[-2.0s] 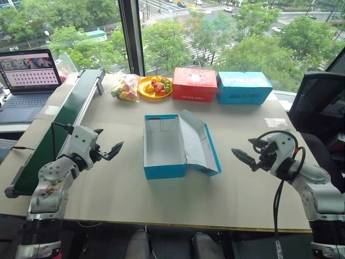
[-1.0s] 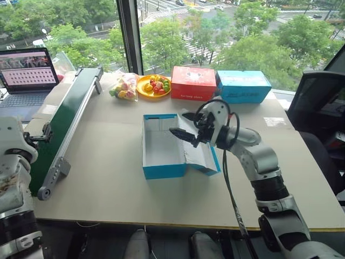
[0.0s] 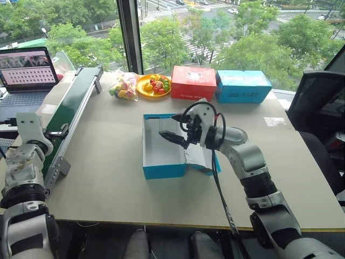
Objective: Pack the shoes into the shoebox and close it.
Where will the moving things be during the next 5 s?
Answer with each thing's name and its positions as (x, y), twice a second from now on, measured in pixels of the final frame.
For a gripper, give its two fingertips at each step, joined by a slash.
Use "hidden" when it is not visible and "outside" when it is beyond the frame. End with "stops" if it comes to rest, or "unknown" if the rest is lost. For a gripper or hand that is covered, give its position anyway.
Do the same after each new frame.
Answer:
red shoe with cream laces: hidden hidden hidden hidden hidden (84, 67) (79, 77) (72, 90) (62, 106) (55, 120) (78, 106)
left gripper: (67, 124)/(39, 120) (67, 122)/(39, 118) (66, 121)/(38, 118) (65, 120)/(37, 117) (63, 120)/(35, 117) (62, 119)/(35, 117) (62, 121)/(34, 119) (60, 126)/(32, 124) (61, 129)/(33, 127) (62, 128)/(38, 125) (81, 113)/(64, 109)
right gripper: (158, 133)/(171, 117) (161, 131)/(173, 115) (161, 130)/(174, 114) (161, 129)/(174, 114) (161, 129)/(174, 114) (160, 130)/(173, 114) (162, 131)/(175, 115) (163, 133)/(176, 117) (164, 134)/(177, 118) (165, 132)/(178, 116) (167, 121)/(179, 109)

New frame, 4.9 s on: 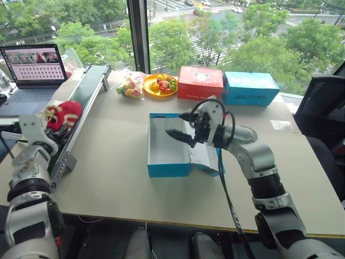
red shoe with cream laces: (62, 117) (141, 60) (161, 74) (168, 77) (180, 78) (183, 77) (179, 86) (169, 133) (170, 143) (167, 145) (168, 146)
left gripper: (66, 124)/(50, 119) (141, 70)/(124, 66) (162, 82)/(146, 78) (168, 85)/(151, 81) (178, 88)/(162, 84) (181, 87)/(165, 83) (164, 115)/(145, 101) (140, 155)/(128, 135) (133, 151)/(117, 134) (81, 132)/(56, 125) (53, 118)/(24, 116)
right gripper: (165, 131)/(178, 115) (173, 82)/(182, 81) (184, 66)/(190, 67) (191, 71)/(197, 71) (187, 68)/(194, 67) (188, 69)/(193, 68) (183, 83)/(188, 80) (170, 130)/(174, 121) (165, 139)/(169, 124) (153, 130)/(162, 113) (141, 133)/(151, 113)

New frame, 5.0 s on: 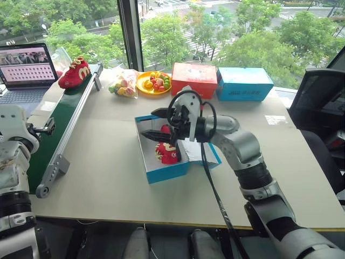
red shoe with cream laces: (75, 74) (69, 87) (57, 104) (45, 124) (43, 128) (90, 96) (149, 81) (174, 85) (176, 88) (176, 89) (159, 118)
left gripper: (53, 118)/(24, 116) (45, 124)/(15, 122) (46, 115)/(17, 114) (50, 127)/(24, 122) (50, 132)/(31, 128) (97, 102)/(81, 99) (152, 91)/(138, 87) (176, 95)/(161, 92) (179, 99)/(164, 95) (169, 119)/(153, 106) (136, 151)/(122, 134)
right gripper: (141, 133)/(151, 113) (141, 134)/(152, 115) (142, 132)/(154, 114) (145, 133)/(157, 115) (148, 133)/(160, 115) (152, 112)/(166, 101) (169, 89)/(178, 86) (175, 87)/(182, 85) (178, 90)/(183, 88) (181, 87)/(186, 85) (166, 113)/(171, 110)

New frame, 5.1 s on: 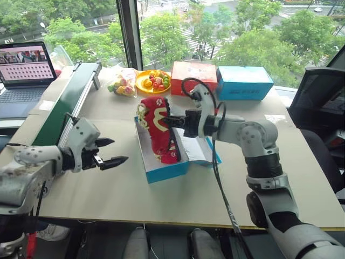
blue shoebox with hinged lid: (174, 147) (174, 147) (174, 146) (174, 144) (174, 144) (177, 143) (178, 143) (178, 143) (175, 141) (170, 139) (164, 141)
red shoe with cream laces: (155, 125) (152, 139) (152, 143) (154, 145) (153, 146) (156, 145) (156, 144) (156, 144) (155, 144) stops
left gripper: (128, 158)/(115, 141) (129, 161)/(115, 144) (128, 160)/(114, 142) (124, 158)/(111, 139) (124, 158)/(110, 139) (137, 156)/(126, 137) (152, 149)/(145, 129) (151, 149)/(144, 128) (142, 156)/(137, 135) (132, 168)/(127, 146) (127, 175)/(120, 153)
right gripper: (162, 120)/(167, 117) (157, 134)/(162, 130) (153, 138)/(160, 133) (146, 137)/(155, 132) (155, 149)/(155, 143) (163, 132)/(168, 126) (217, 167)/(224, 164) (226, 175)/(232, 172) (215, 158)/(221, 157) (200, 137)/(207, 136) (175, 126)/(182, 125)

